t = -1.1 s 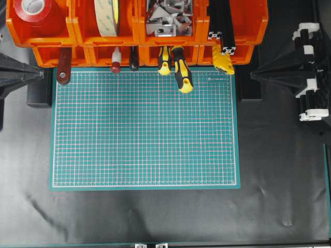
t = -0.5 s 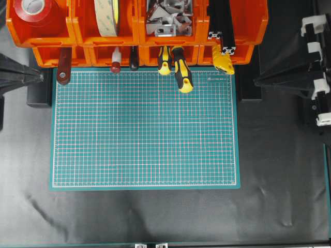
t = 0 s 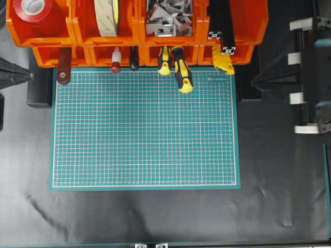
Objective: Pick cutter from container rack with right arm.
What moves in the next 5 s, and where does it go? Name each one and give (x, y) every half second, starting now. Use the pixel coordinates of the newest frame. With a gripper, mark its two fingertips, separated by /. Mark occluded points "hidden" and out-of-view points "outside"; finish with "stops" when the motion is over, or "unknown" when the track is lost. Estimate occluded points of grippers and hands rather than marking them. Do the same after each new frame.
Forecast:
yellow cutter knife: (221, 53) (221, 53) (221, 53) (221, 53) (221, 53) (220, 54) (227, 67) (220, 124) (180, 139) (139, 135) (129, 130)
robot's left gripper: (24, 65)/(24, 70) (25, 65)/(24, 70) (26, 66)/(25, 71) (25, 66)/(25, 71) (16, 59)/(16, 64) (18, 61)/(18, 65) (18, 61)/(17, 65) (16, 60)/(16, 65) (7, 71)/(6, 76) outside outside
robot's right gripper: (253, 88)/(253, 82) (253, 88)/(254, 81) (241, 103)/(248, 67) (222, 92)/(228, 58) (218, 83)/(223, 51) (218, 79)/(222, 61) (223, 88)/(228, 71) (222, 147)/(226, 127) (174, 198)/(170, 182) (140, 159)/(134, 145) (137, 148)/(131, 134)

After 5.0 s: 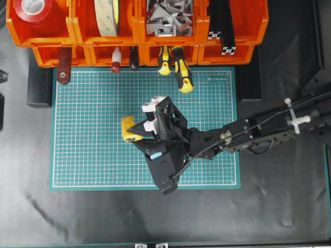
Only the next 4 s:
yellow cutter knife: (129, 130) (133, 128) (138, 133) (141, 134) (147, 133) (150, 134) stops
robot's right gripper: (137, 147)/(131, 133) (142, 148)/(136, 135) (151, 157)/(145, 144) (163, 172)/(152, 146) (168, 175)/(159, 144) (186, 163)/(182, 126) (221, 158)/(216, 118) (246, 134)/(243, 94) (259, 120)/(257, 82)

